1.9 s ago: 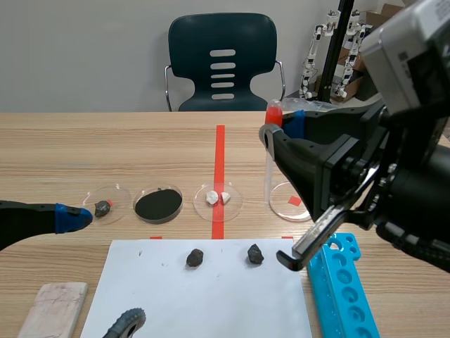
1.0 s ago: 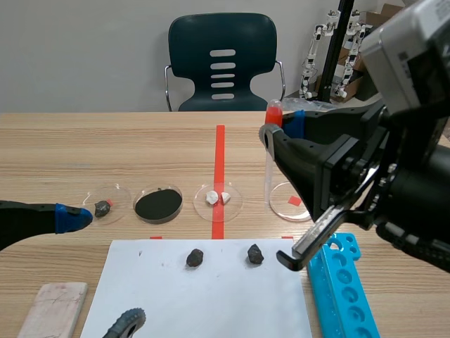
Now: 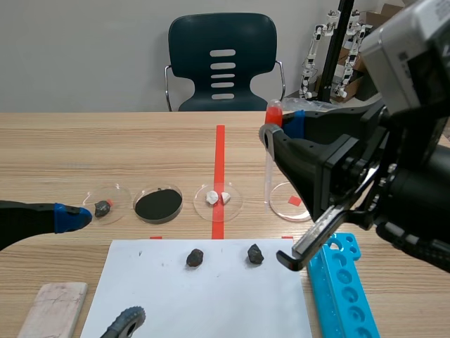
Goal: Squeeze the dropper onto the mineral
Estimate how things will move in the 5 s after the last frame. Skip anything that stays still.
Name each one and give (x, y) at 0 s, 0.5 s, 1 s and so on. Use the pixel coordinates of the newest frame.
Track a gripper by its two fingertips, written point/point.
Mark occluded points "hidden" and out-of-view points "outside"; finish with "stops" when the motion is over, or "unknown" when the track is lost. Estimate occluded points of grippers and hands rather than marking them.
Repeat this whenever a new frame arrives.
clear plastic dropper with red band: (271, 152) (271, 151) (281, 134) (273, 127) (253, 123) (230, 130) (222, 137) (222, 142) stops
robot's left gripper: (90, 224)/(136, 304) (89, 224)/(136, 303) (83, 220)/(131, 298) (73, 224)/(119, 292) (65, 217)/(111, 281) (64, 219)/(110, 284) (42, 219)/(86, 283) (43, 220)/(86, 285) (43, 220)/(86, 285) (53, 231)/(93, 303) (53, 230)/(93, 302)
robot's right gripper: (267, 132)/(274, 127) (268, 131)/(275, 126) (280, 117)/(286, 113) (278, 107)/(284, 104) (257, 114)/(262, 113) (225, 111)/(230, 109) (217, 117)/(222, 114) (218, 125)/(222, 123) stops

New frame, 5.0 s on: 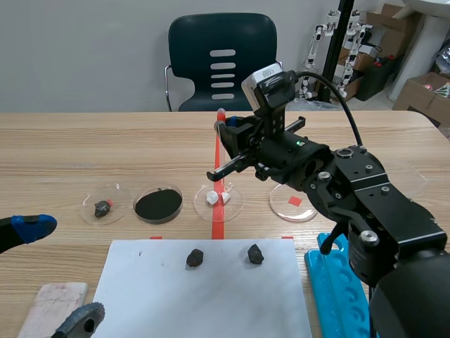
clear plastic dropper with red band: (221, 146) (221, 146) (221, 146) (221, 147) (221, 147) (221, 148) (228, 132) (238, 112) (255, 107) (262, 117) (262, 117)
robot's right gripper: (219, 125)/(220, 124) (219, 123)/(220, 122) (219, 126)/(220, 125) (219, 129)/(220, 128) (219, 129)/(220, 128) (218, 127)/(219, 126) (225, 112)/(226, 111) (233, 79)/(234, 78) (256, 86)/(258, 85) (259, 91)/(261, 90) (259, 91)/(261, 90)

